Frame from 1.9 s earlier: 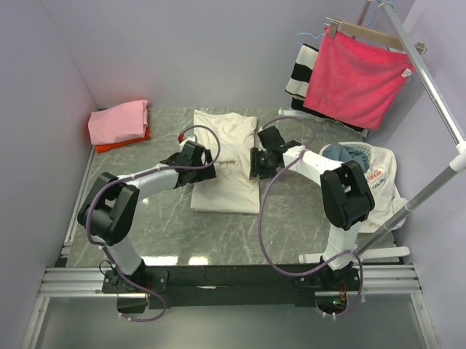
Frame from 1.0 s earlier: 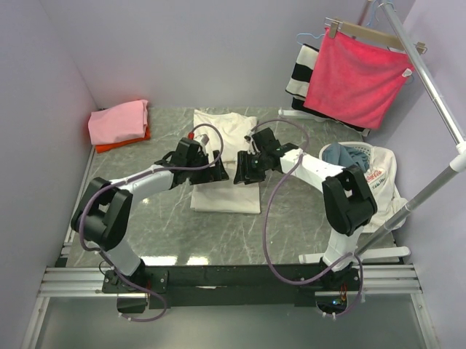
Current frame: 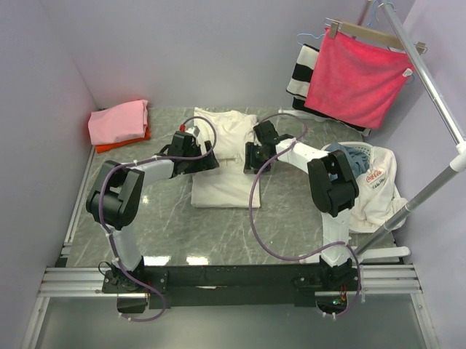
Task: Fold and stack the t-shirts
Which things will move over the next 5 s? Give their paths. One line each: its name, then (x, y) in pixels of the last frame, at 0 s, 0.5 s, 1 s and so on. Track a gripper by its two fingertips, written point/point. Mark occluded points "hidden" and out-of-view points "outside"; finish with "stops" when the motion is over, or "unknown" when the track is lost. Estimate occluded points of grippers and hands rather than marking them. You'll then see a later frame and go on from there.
cream white t-shirt: (225, 160) (225, 160) (225, 160) (224, 161) (223, 163) (222, 164) (222, 164) (222, 174) (222, 189) (221, 180) (219, 170)
robot's left gripper: (198, 169)/(218, 165) (180, 160)/(202, 155) (179, 202)/(199, 195) (195, 204)/(203, 201) (198, 207)/(198, 207) (190, 211)/(205, 204) (197, 204)/(210, 199) (207, 209)/(207, 209) (204, 233)/(204, 233) (202, 217)/(202, 217) (196, 173)/(196, 173)
robot's right gripper: (245, 171)/(256, 172) (259, 168)/(270, 170) (255, 194)/(265, 197) (249, 198)/(255, 201) (256, 200)/(256, 200) (254, 198)/(264, 202) (245, 202)/(253, 205) (250, 207)/(250, 207) (257, 230)/(257, 230) (250, 208)/(250, 208) (242, 169)/(242, 169)

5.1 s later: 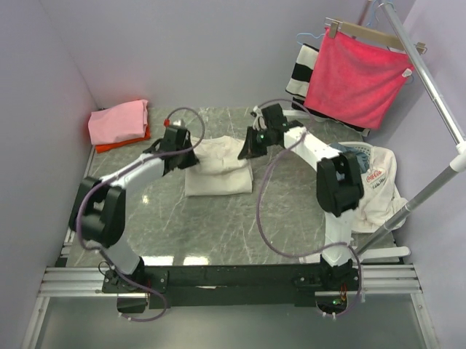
cream white t-shirt: (218, 167) (217, 160) (217, 160) (217, 160) (217, 160) (210, 154) (210, 154) (210, 154) (210, 153) (210, 155) (213, 161)
robot's left gripper: (197, 162)/(198, 161) (183, 146)/(201, 137) (191, 129)/(209, 123) (206, 150)/(222, 144) (205, 141)/(220, 135) (193, 139)/(207, 133) (184, 129)/(201, 123) (181, 148)/(198, 141) (174, 144)/(192, 136) (184, 142)/(186, 141) (186, 146)/(186, 146)
robot's right gripper: (239, 158)/(239, 158) (240, 133)/(250, 137) (235, 132)/(247, 134) (226, 142)/(236, 145) (225, 135)/(235, 137) (242, 132)/(253, 136) (235, 139)/(248, 141) (230, 147)/(243, 149) (230, 147)/(242, 148) (235, 150)/(236, 150) (241, 158)/(241, 158)

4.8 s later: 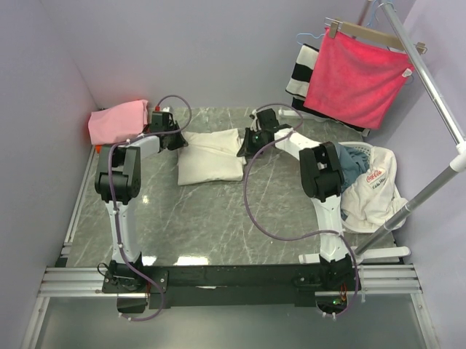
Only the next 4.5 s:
cream white t-shirt: (211, 157) (218, 169) (221, 172) (222, 172) (223, 172) (192, 157) (157, 140) (122, 123) (117, 123) (114, 124)
robot's left gripper: (186, 144)/(186, 144) (188, 154)/(192, 152) (173, 161)/(192, 153) (180, 172)/(197, 164) (202, 172)/(216, 167) (218, 162)/(219, 162) (174, 102)/(174, 101) (106, 115)/(115, 110) (87, 115)/(108, 104) (139, 117)/(160, 111)
robot's right gripper: (240, 156)/(240, 156) (246, 165)/(247, 165) (253, 166)/(264, 168) (246, 165)/(258, 167) (242, 166)/(253, 168) (241, 166)/(252, 168) (243, 167)/(255, 169) (242, 167)/(254, 169) (243, 170)/(256, 172) (255, 155)/(276, 157)

